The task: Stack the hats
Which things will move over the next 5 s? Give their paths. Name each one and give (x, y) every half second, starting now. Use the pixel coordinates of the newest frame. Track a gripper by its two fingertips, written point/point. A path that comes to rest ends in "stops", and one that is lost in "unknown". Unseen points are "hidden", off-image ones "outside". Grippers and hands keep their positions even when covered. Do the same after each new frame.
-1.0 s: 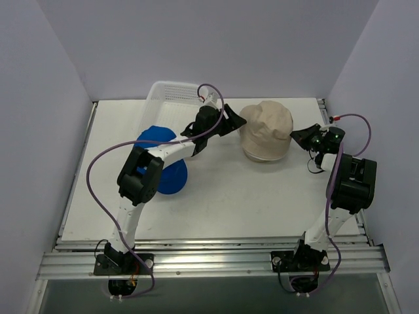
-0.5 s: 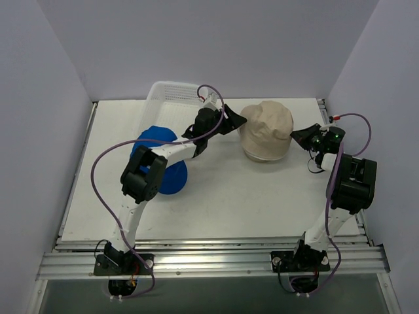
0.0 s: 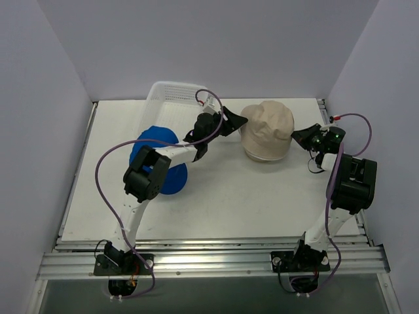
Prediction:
robot's left gripper: (239, 123)/(247, 118) (240, 125)/(248, 119) (244, 125)/(247, 122) (245, 127)/(245, 127) (243, 131)/(243, 131) (243, 133)/(243, 133) (230, 128)/(242, 123) (213, 114)/(234, 113) (174, 127)/(196, 133) (191, 157)/(207, 168) (192, 153)/(207, 165)
robot's right gripper: (291, 133)/(291, 133) (291, 133)/(291, 133) (291, 133)/(291, 133) (295, 131)/(295, 131) (299, 129)/(299, 129) (297, 131)/(297, 131) (303, 128)/(306, 133) (291, 109)/(310, 121) (235, 122)/(258, 123) (243, 144)/(266, 143) (248, 145)/(271, 144)

